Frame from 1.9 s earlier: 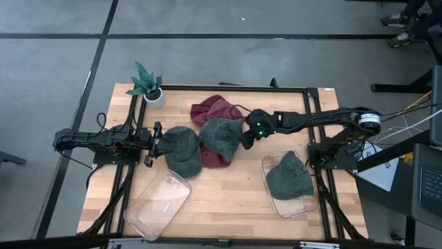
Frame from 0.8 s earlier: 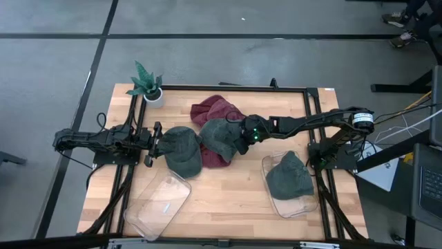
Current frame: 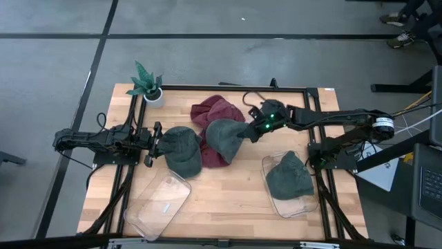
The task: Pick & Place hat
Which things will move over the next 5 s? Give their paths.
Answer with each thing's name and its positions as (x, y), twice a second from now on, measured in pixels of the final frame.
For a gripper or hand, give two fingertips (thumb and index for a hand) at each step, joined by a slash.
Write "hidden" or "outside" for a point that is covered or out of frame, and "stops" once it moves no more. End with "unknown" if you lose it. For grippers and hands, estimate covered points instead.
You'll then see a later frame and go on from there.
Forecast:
dark green cap: (227, 139) (229, 136) (242, 151) (262, 179) (283, 181) (291, 178) (291, 178) (289, 182) (290, 182) (290, 179) (291, 177)
robot's right gripper: (237, 135)/(237, 135) (238, 124)/(238, 124) (250, 140)/(250, 140) (269, 176)/(269, 176) (292, 180)/(292, 180) (304, 179)/(304, 179) (304, 180)/(304, 180) (293, 185)/(293, 185) (295, 179)/(295, 179) (297, 171)/(296, 170) (297, 167)/(296, 160)

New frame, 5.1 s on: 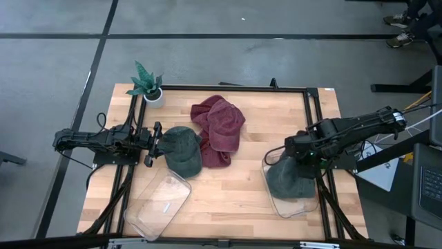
robot's right gripper: (298, 167)/(298, 159) (302, 166)/(303, 154) (296, 158)/(297, 147) (285, 150)/(289, 138) (268, 142)/(272, 130) (248, 141)/(251, 128) (226, 133)/(231, 122) (221, 126)/(227, 117) (228, 113)/(234, 106) (231, 106)/(237, 100) (233, 105)/(240, 99)

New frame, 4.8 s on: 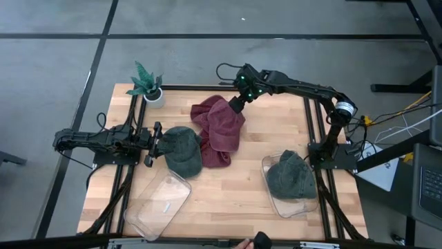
maroon cap: (225, 125) (225, 125) (225, 125) (226, 125) (228, 123) (230, 117) (231, 116) (225, 127) (219, 135) (213, 142) (208, 148)
human hand: (252, 243)/(247, 239) (248, 239)/(242, 236) (244, 237)/(239, 234) (239, 238)/(235, 235) outside outside outside outside outside outside outside
robot's left gripper: (175, 143)/(173, 151) (175, 143)/(173, 151) (175, 143)/(173, 151) (175, 143)/(173, 151) (175, 143)/(173, 151) (175, 146)/(172, 154) (175, 140)/(174, 148) (157, 108)/(153, 111) (162, 116)/(158, 119) (177, 119)/(176, 127) (195, 130)/(193, 139)
robot's right gripper: (232, 105)/(238, 99) (232, 109)/(238, 103) (228, 111)/(232, 105) (232, 110)/(233, 110) (233, 107)/(233, 106) (234, 104)/(235, 103) (237, 103)/(238, 103) (231, 116)/(231, 115) (219, 113)/(220, 113) (218, 121)/(218, 121) (211, 138)/(211, 137)

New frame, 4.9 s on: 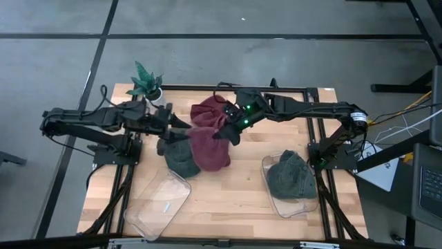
maroon cap: (208, 148) (209, 150) (210, 151) (209, 152) (209, 153) (205, 154) (190, 158) (174, 168) (167, 175) (158, 185) (152, 194)
robot's left gripper: (192, 128)/(191, 137) (206, 136)/(205, 145) (208, 132)/(206, 141) (210, 136)/(209, 146) (211, 140)/(210, 146) (209, 143)/(209, 144) (190, 144)/(190, 144) (171, 161)/(171, 161) (162, 164)/(162, 164) (155, 175)/(155, 175) (158, 192)/(158, 192)
robot's right gripper: (213, 137)/(213, 136) (209, 141)/(209, 140) (212, 144)/(212, 143) (209, 144)/(209, 143) (209, 143)/(209, 142) (209, 144)/(209, 141) (215, 138)/(218, 132) (223, 129)/(227, 124) (231, 123)/(236, 117) stops

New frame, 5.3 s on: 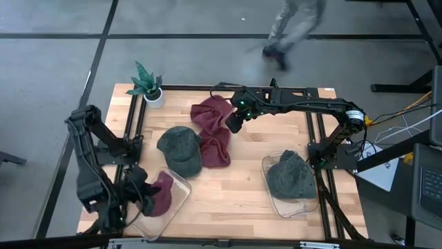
maroon cap: (153, 195) (161, 194) stops
robot's left gripper: (161, 188)/(161, 188) (168, 187)/(169, 187) (159, 189)/(162, 193) (154, 184)/(160, 190) (167, 158)/(171, 166) (199, 146)/(202, 155) (205, 130)/(209, 138) (204, 125)/(209, 132) (200, 121)/(204, 129) stops
robot's right gripper: (229, 119)/(235, 113) (229, 121)/(234, 114) (229, 121)/(235, 114) (230, 121)/(235, 114) (231, 122)/(235, 114) (235, 125)/(237, 116) (235, 129)/(235, 119) (225, 124)/(224, 115) (224, 117)/(223, 110) stops

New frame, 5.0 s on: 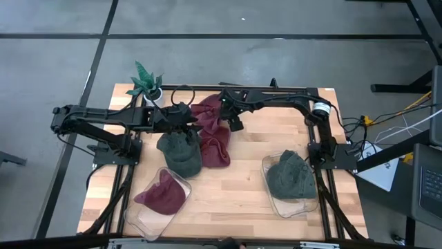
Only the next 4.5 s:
maroon cap: (209, 113) (210, 113) (215, 117) (219, 124) (218, 126) (217, 128) (215, 128) (214, 128) (206, 138) (190, 140)
robot's left gripper: (199, 120)/(203, 127) (199, 120)/(203, 127) (198, 121)/(201, 129) (199, 120)/(199, 130) (200, 115)/(200, 126) (200, 119)/(200, 129) (200, 124)/(200, 126) (200, 128)/(200, 128) (197, 137)/(197, 137) (189, 127)/(189, 127)
robot's right gripper: (226, 119)/(224, 111) (225, 115)/(225, 114) (229, 121)/(229, 121) (233, 125)/(233, 125) (236, 129)/(236, 129) (232, 132)/(231, 131) (231, 131)/(230, 130) (228, 121)/(228, 119) (241, 122)/(243, 112) (246, 114)/(250, 103)

